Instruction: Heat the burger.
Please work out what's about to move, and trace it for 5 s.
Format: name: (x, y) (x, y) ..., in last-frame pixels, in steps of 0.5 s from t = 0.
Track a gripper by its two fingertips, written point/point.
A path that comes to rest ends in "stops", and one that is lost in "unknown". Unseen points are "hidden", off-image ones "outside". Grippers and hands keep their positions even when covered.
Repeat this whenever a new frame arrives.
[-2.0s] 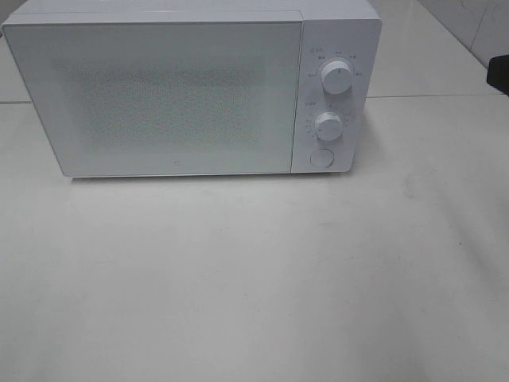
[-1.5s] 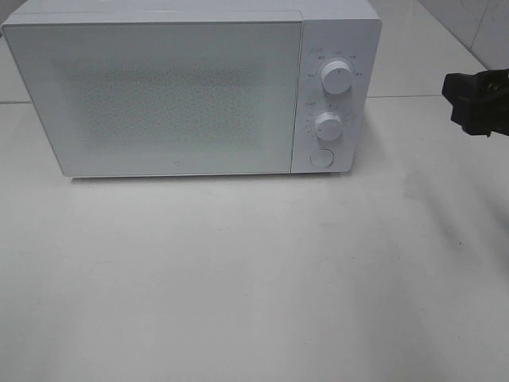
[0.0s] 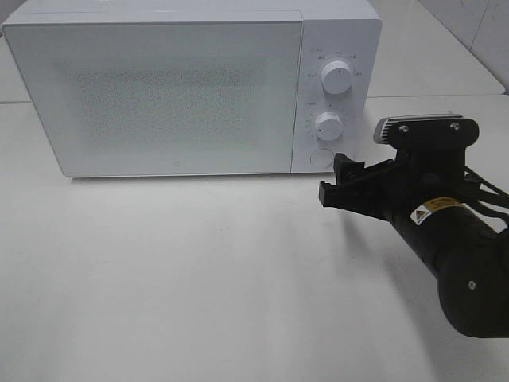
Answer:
white microwave door: (161, 97) (161, 97) (161, 97) (161, 97) (161, 97) (161, 97) (161, 97) (161, 97) (161, 97) (161, 102) (146, 132)
right gripper: (336, 162)/(342, 157) (310, 166)/(317, 162) (322, 164)/(327, 160) (333, 162)/(336, 156) (338, 171)/(338, 164) (330, 176)/(330, 168) (321, 170)/(322, 163) (318, 164)/(319, 158) (319, 160)/(320, 154) stops

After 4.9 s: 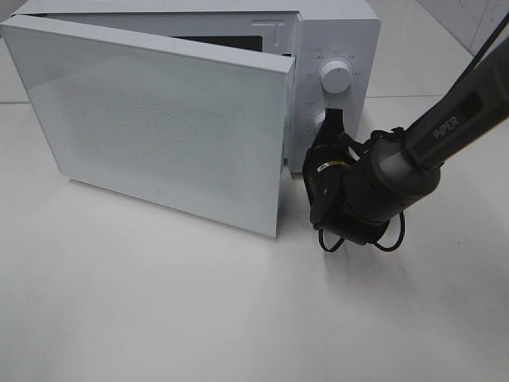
white microwave door: (157, 123) (109, 160) (92, 172) stops
right gripper: (317, 158)/(317, 152) (317, 158)/(317, 152) (317, 158)/(317, 151) (317, 159)/(317, 152) (306, 171)/(308, 165) (298, 191)/(304, 187) (320, 204)/(326, 200) (340, 205)/(343, 197) (350, 203)/(350, 191) (355, 212)/(362, 183) (313, 197)/(324, 162)

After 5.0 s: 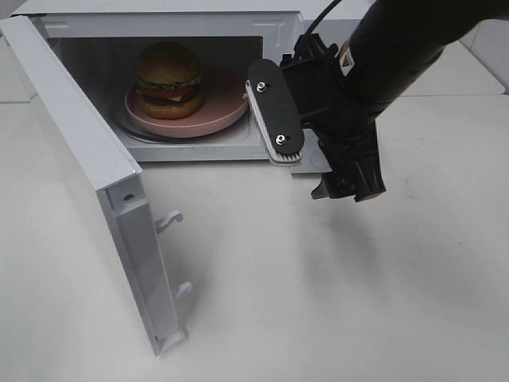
pink plate: (188, 103) (188, 103) (188, 103) (188, 103) (188, 103) (188, 103) (190, 102) (191, 102) (193, 108) (194, 116) (192, 120)
burger: (169, 80) (169, 80) (169, 80) (169, 80) (169, 80) (169, 80) (171, 80) (172, 81) (172, 86) (170, 91) (166, 93)
right gripper: (313, 197)/(324, 162) (274, 175)/(287, 138) (240, 163)/(254, 123) (213, 159)/(228, 117) (195, 157)/(211, 115) (192, 148)/(205, 111) (197, 135)/(203, 115) (199, 131)/(203, 119) (201, 138)/(206, 125) (204, 146)/(209, 133) (208, 148)/(213, 134)

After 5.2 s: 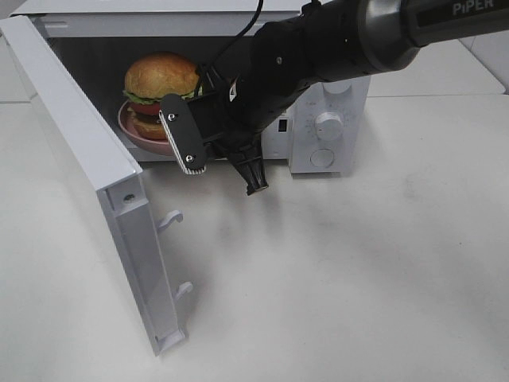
pink plate: (191, 122) (189, 123) (204, 127) (247, 136) (288, 158) (342, 165) (400, 167) (458, 170) (495, 177) hidden hidden
burger: (164, 96) (162, 99) (175, 103) (217, 109) (255, 129) (309, 132) (369, 130) (428, 128) (493, 134) hidden hidden
right gripper: (210, 149)/(215, 135) (218, 149)/(223, 135) (244, 151)/(249, 139) (287, 163)/(293, 149) (321, 204)/(330, 190) (370, 215)/(378, 201) (422, 217)/(430, 202) (475, 218)/(481, 203) (504, 209)/(505, 195) (507, 237)/(507, 223) (507, 268)/(507, 255)

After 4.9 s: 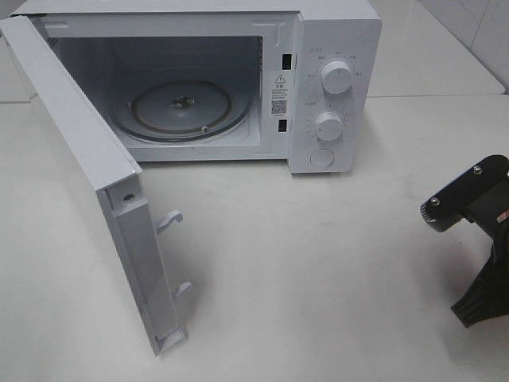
pink plate: hidden hidden (507, 277) (505, 270) (503, 267) stops
right gripper: (507, 267)/(507, 253) (507, 275)/(507, 261) (495, 275)/(499, 261) (468, 286)/(479, 251) (436, 275)/(443, 241) (417, 269)/(422, 235) outside outside outside outside outside

